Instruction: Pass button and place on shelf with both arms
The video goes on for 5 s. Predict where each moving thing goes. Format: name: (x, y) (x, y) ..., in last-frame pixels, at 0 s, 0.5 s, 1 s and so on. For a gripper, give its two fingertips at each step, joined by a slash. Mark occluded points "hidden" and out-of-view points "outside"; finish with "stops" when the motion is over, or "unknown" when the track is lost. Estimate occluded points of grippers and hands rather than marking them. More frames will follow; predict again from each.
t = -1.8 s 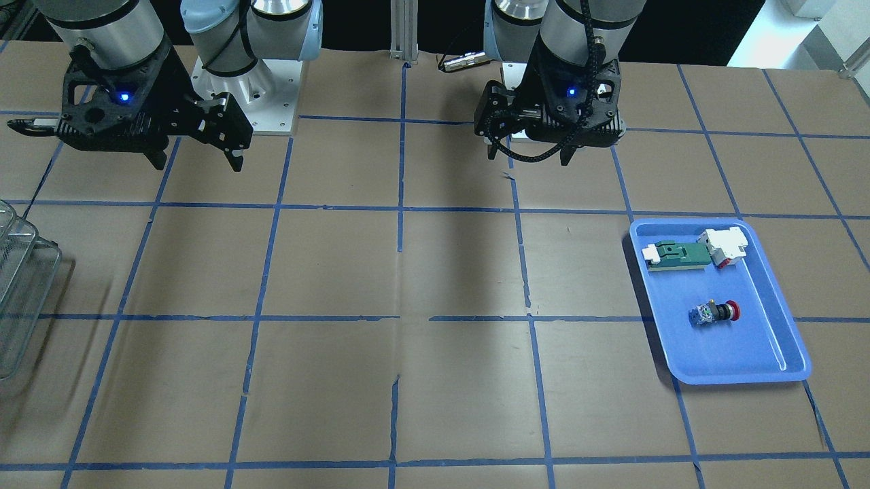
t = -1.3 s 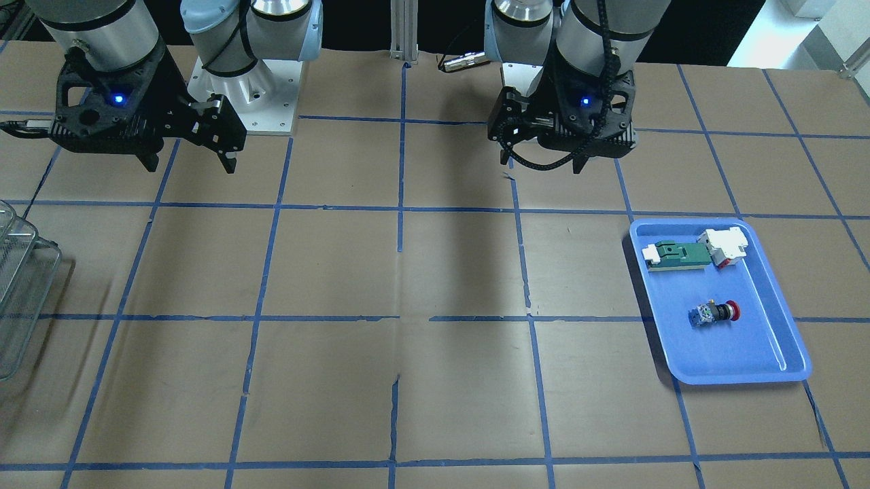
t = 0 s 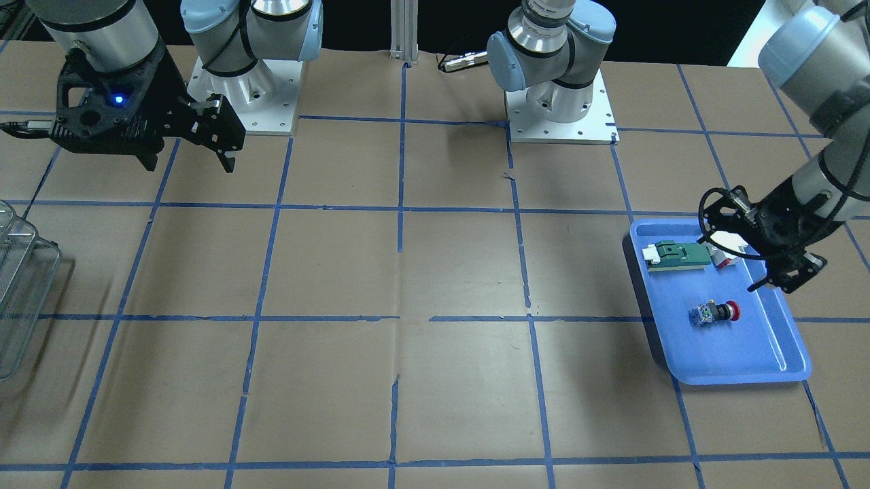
red-capped push button: (715, 312) (714, 312) (713, 312) (712, 311) (712, 311) (694, 299) (658, 276) (623, 253) (510, 227) (427, 201) (357, 168)
robot's left gripper: (751, 294)/(709, 249) (770, 337)/(745, 289) (753, 340)/(738, 295) (728, 331)/(716, 288) (719, 328)/(711, 292) (717, 316)/(713, 301) (691, 294)/(688, 277) (613, 270)/(611, 251) (509, 244)/(509, 224) (430, 226)/(433, 206) (361, 189)/(365, 168)
robot's right gripper: (229, 166)/(158, 165) (229, 167)/(158, 166) (231, 167)/(160, 167) (231, 168)/(160, 167) (231, 168)/(160, 167) (230, 169)/(159, 167) (230, 169)/(159, 167) (224, 170)/(152, 168) (220, 157)/(147, 168) (263, 110)/(198, 154) (278, 107)/(240, 165)

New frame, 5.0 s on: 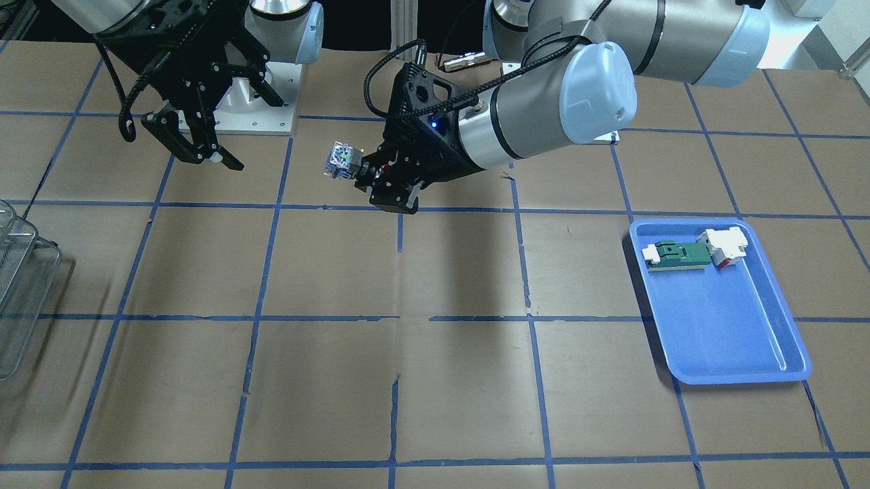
red-capped push button: (352, 164) (334, 133) (320, 112) (314, 101) (310, 93) (310, 91) (312, 92) (273, 114) (232, 136) hidden hidden
robot's left gripper: (358, 187)/(363, 166) (334, 154)/(338, 133) (324, 133)/(328, 112) (319, 130)/(322, 107) (315, 120)/(318, 97) (313, 114)/(316, 91) (315, 117)/(320, 82) (347, 133)/(345, 70) (437, 151)/(410, 93) (522, 155)/(473, 112) (583, 158)/(521, 132)
robot's right gripper: (278, 107)/(241, 165) (273, 101)/(258, 157) (288, 69)/(278, 122) (304, 60)/(292, 115) (308, 61)/(297, 114) (307, 85)/(302, 108) (307, 86)/(302, 109) (292, 97)/(285, 121) (134, 168)/(116, 193) outside outside

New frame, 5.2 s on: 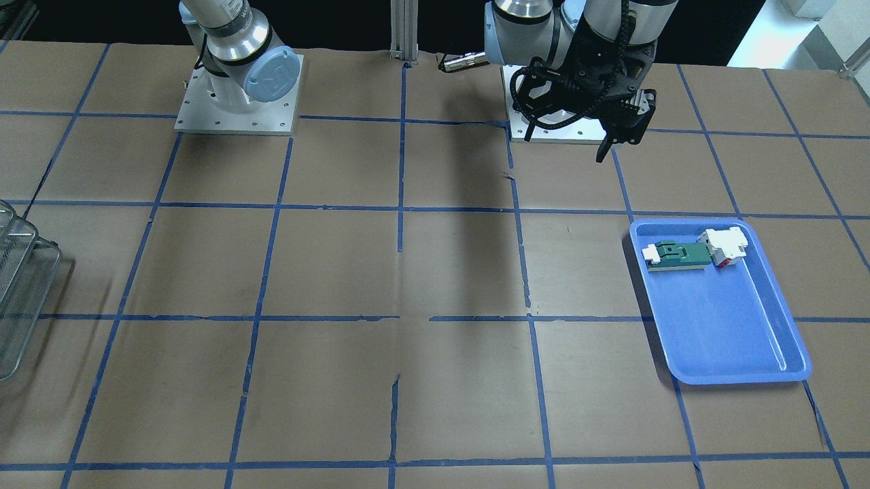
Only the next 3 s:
robot's right gripper: outside outside outside (74, 181)/outside (210, 160)/(136, 169) (220, 178)/(147, 175) (222, 178)/(149, 175)

